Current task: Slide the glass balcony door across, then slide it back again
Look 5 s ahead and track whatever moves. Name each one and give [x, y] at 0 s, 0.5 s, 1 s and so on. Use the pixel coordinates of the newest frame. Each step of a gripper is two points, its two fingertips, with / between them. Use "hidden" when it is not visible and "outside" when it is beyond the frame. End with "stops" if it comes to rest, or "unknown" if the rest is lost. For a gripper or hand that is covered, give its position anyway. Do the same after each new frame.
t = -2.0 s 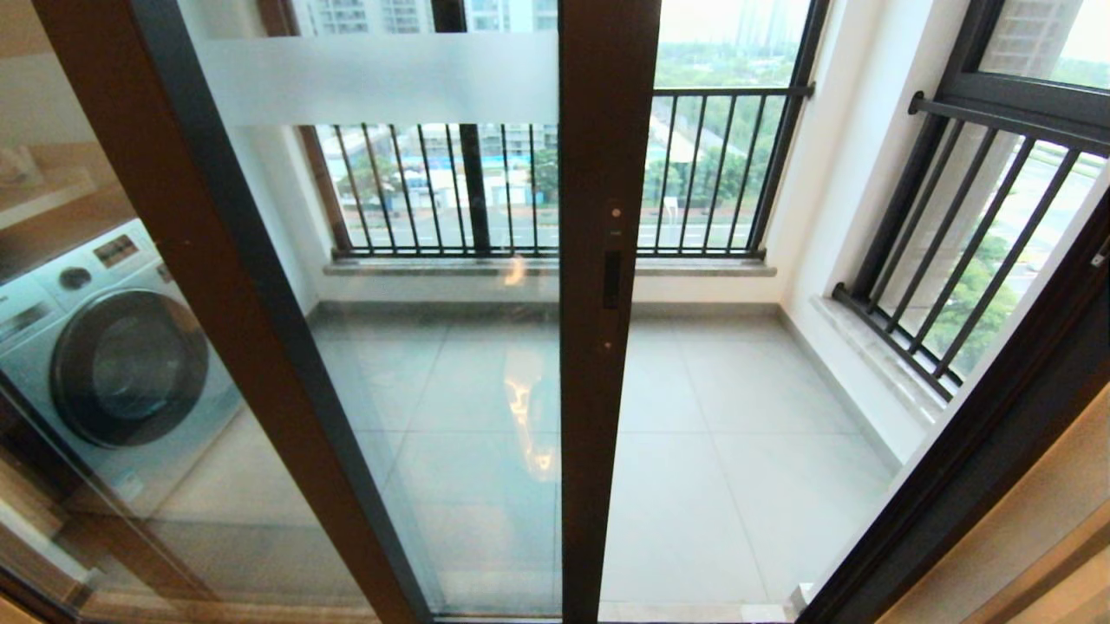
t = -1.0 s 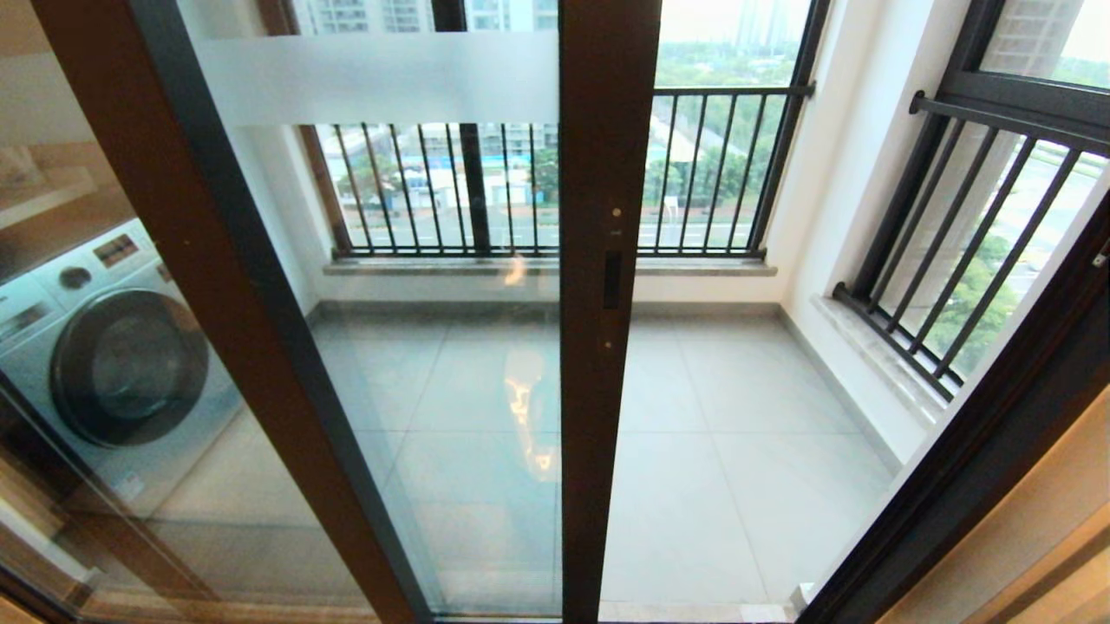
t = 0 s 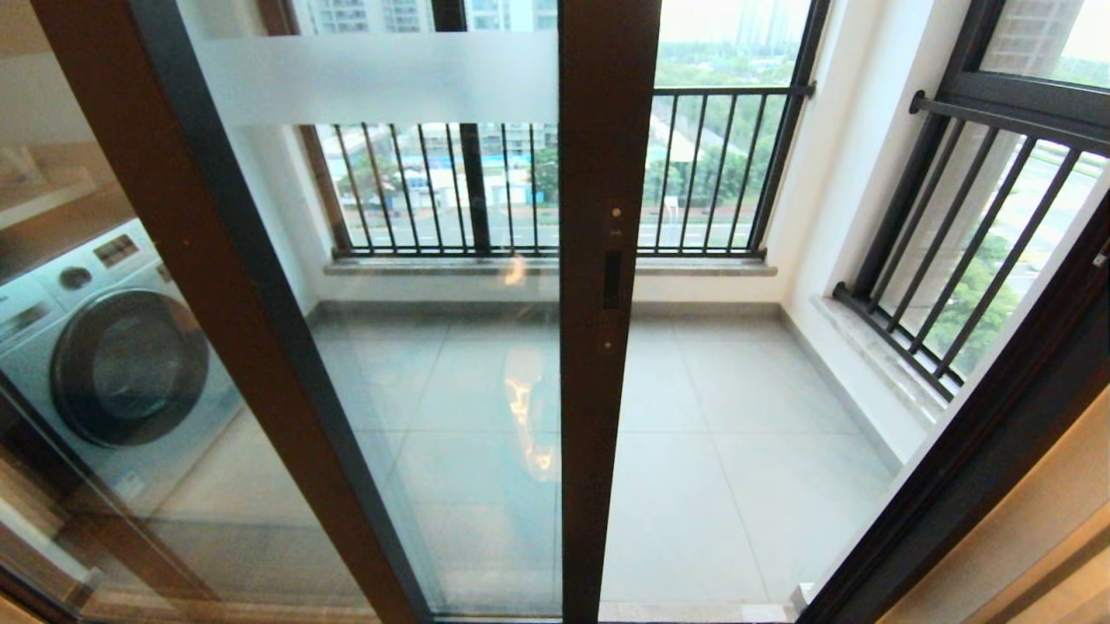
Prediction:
robot's left gripper: outside outside outside [436, 204]/[440, 205] [646, 234]/[650, 235] [712, 243]/[716, 243] [742, 259]/[745, 259] [682, 267]/[685, 268] [658, 261]/[661, 261] [645, 253]/[647, 253] [629, 248]/[631, 248]

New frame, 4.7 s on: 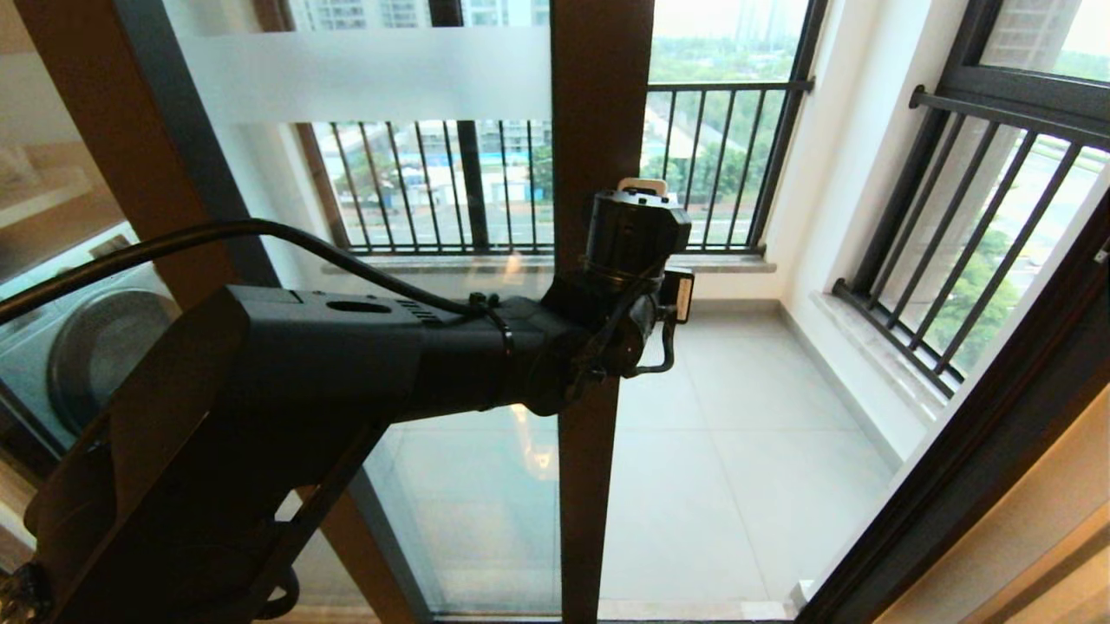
sliding glass door: [423, 291] [421, 291] [414, 291] [385, 292] [360, 294] [345, 295] [332, 296] [320, 296] [312, 296] [303, 297] [293, 298]
robot's left gripper: [638, 250]/[641, 250] [625, 247]/[628, 248] [610, 245]/[613, 245] [591, 243]/[594, 243] [568, 241]/[570, 241] [545, 239]/[548, 239] [521, 245]/[524, 245] [504, 237]/[506, 237] [494, 232]/[496, 232] [476, 232]/[478, 232] [460, 234]/[462, 234]

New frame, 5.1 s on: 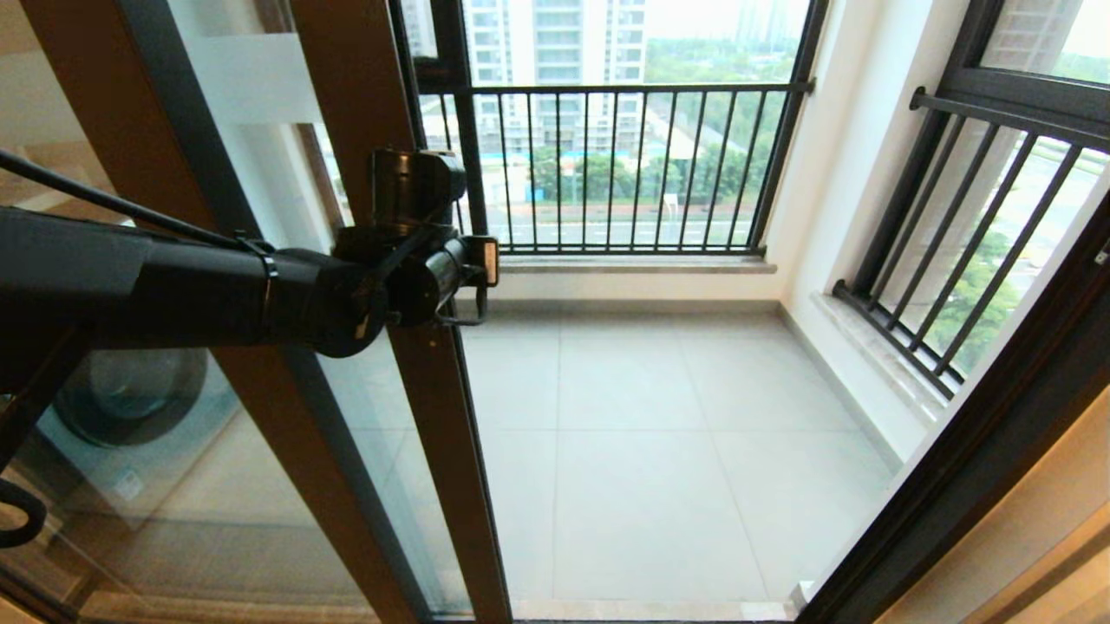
sliding glass door: [291, 298] [284, 298] [276, 299] [266, 300] [261, 300] [258, 300] [256, 300] [252, 301] [247, 302] stops
robot's left gripper: [458, 234]/[460, 234] [444, 236]/[446, 236] [427, 236]/[430, 236] [417, 234]/[420, 234] [412, 233]/[415, 233] [403, 235]/[405, 235] [394, 230]/[397, 230] [387, 232]/[390, 232] [385, 230]/[387, 230] [383, 229]/[385, 228] [373, 230]/[376, 230]

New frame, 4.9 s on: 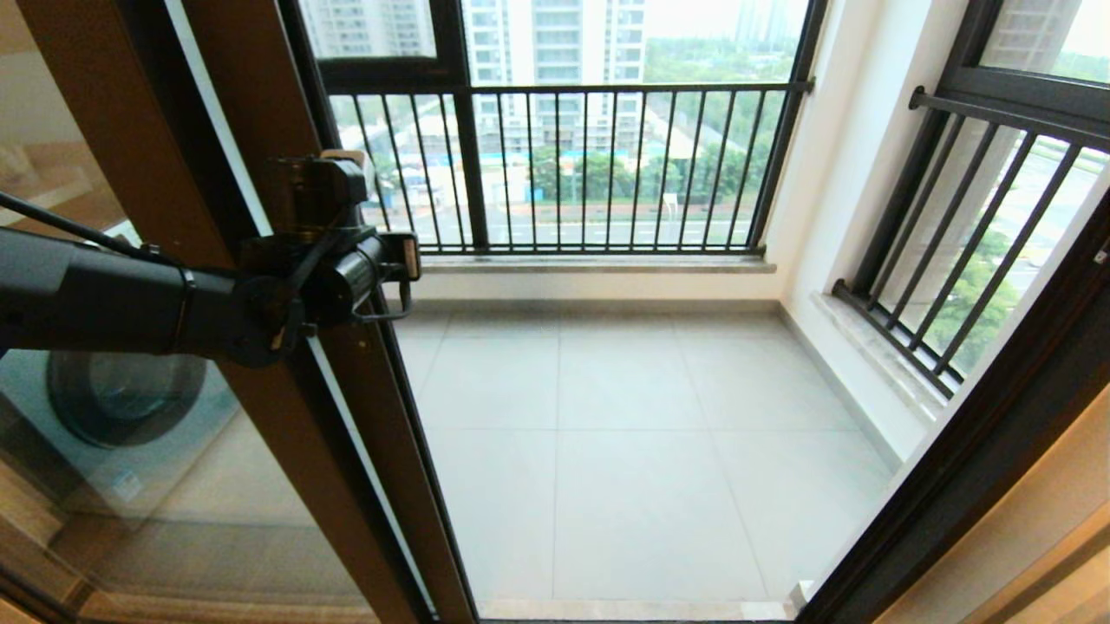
robot's left gripper: [376, 229]/[379, 229] [366, 231]/[368, 231] [392, 208]/[394, 208] [395, 156]/[399, 156] [292, 270]/[296, 271] [324, 271]/[327, 271] [323, 283]/[328, 283] [304, 284]/[362, 281] [310, 286]/[383, 278] [312, 281]/[391, 273] [319, 277]/[400, 268]

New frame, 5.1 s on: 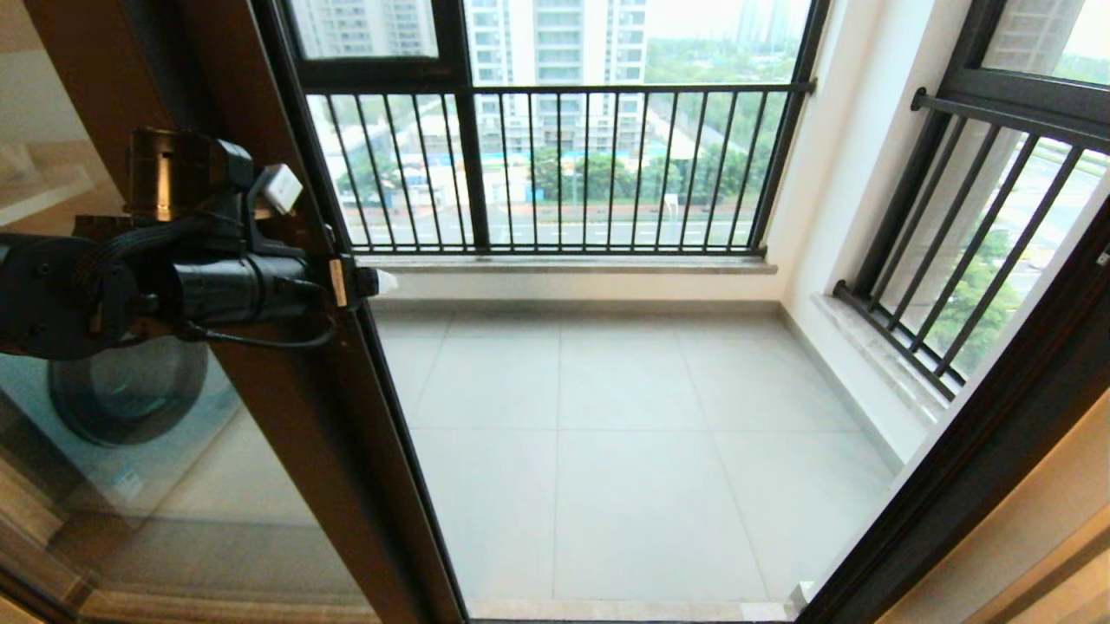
sliding glass door: [232, 302] [232, 302] [232, 302] [234, 302] [239, 302] [253, 301] [277, 299] [293, 298] stops
robot's left gripper: [320, 276]/[401, 267] [326, 274]/[406, 265] [342, 277]/[418, 268] [364, 279]/[439, 271] [382, 282]/[455, 275] [404, 293]/[479, 289] [408, 296]/[484, 293] [417, 283]/[491, 281] [445, 284]/[518, 286] [442, 266]/[515, 267] [441, 266]/[512, 269]

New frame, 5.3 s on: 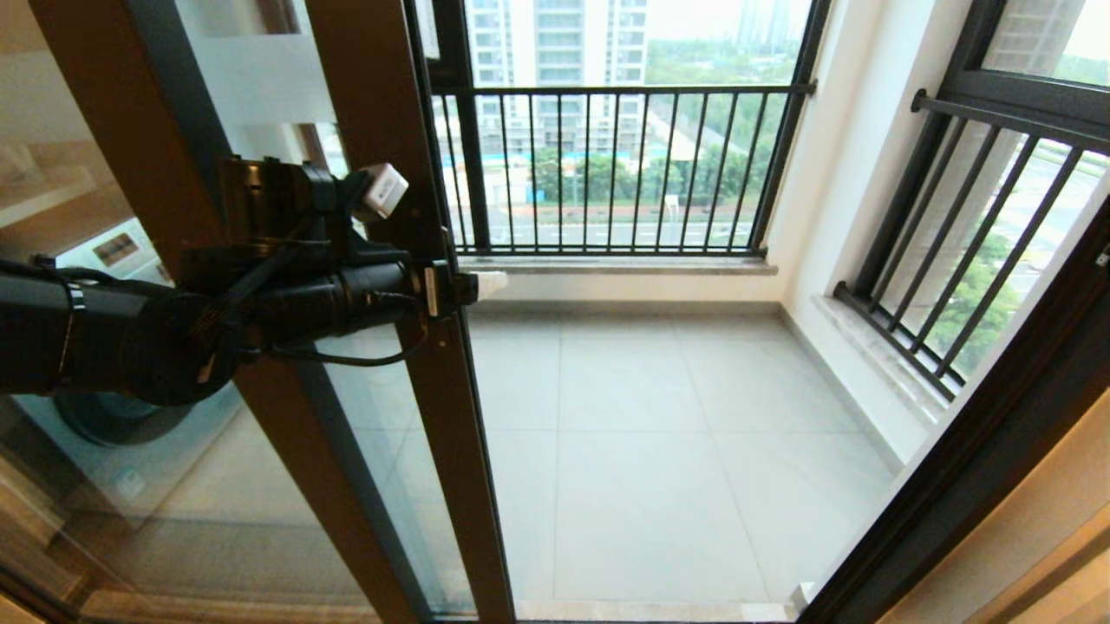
sliding glass door: [297, 298] [299, 298] [306, 298] [316, 297] [325, 296] [326, 296] [326, 296] [326, 296] [328, 296] [336, 296] [345, 295]
robot's left gripper: [444, 260]/[514, 263] [451, 262]/[521, 265] [477, 266]/[549, 273] [488, 277]/[560, 287] [503, 271]/[577, 281] [499, 277]/[574, 288] [489, 277]/[565, 288] [498, 272]/[572, 282] [509, 274]/[584, 285] [526, 274]/[603, 287] [537, 272]/[615, 286]

